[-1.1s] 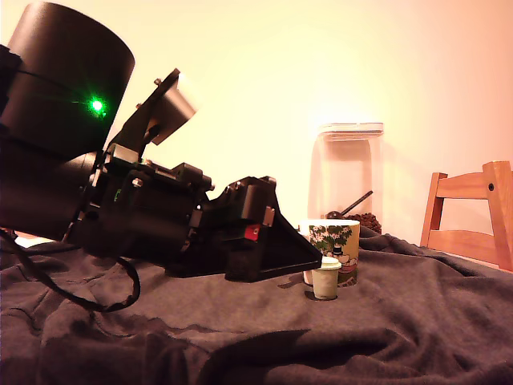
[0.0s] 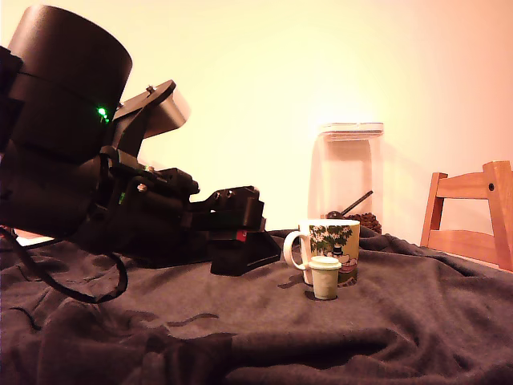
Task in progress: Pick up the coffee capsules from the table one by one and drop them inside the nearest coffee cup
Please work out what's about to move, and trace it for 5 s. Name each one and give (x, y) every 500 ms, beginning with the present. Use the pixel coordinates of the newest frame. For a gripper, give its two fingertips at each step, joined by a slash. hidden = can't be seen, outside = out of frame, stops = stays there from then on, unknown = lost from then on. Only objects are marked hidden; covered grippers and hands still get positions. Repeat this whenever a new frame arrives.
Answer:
small pale coffee capsule: (325, 278) (325, 278) (325, 278) (325, 278) (325, 278) (325, 278) (327, 278) (342, 272) (365, 249) (340, 187) (330, 178)
gripper: (229, 252)/(275, 251) (253, 241)/(299, 239) (280, 253)/(326, 253) (298, 274)/(343, 277) (297, 284)/(341, 286) (313, 279)/(356, 278) (317, 286)/(351, 287) (335, 282)/(353, 282) (363, 241)/(381, 241) (327, 189)/(343, 188) (327, 174)/(341, 173)

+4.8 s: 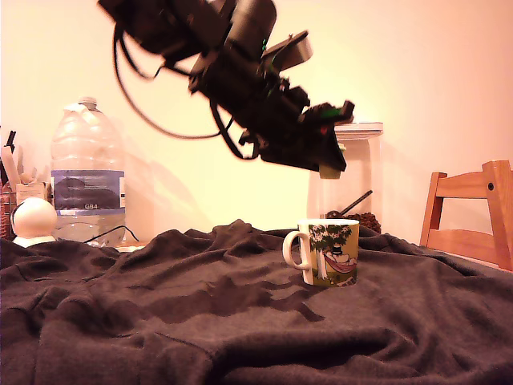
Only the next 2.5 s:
small pale coffee capsule: (331, 160) (329, 198) (326, 209) hidden hidden hidden
gripper: (326, 169)/(341, 167) (325, 208)/(339, 208) (319, 216)/(337, 217) (317, 210)/(343, 212) (328, 192)/(329, 192) (251, 102)/(251, 102)

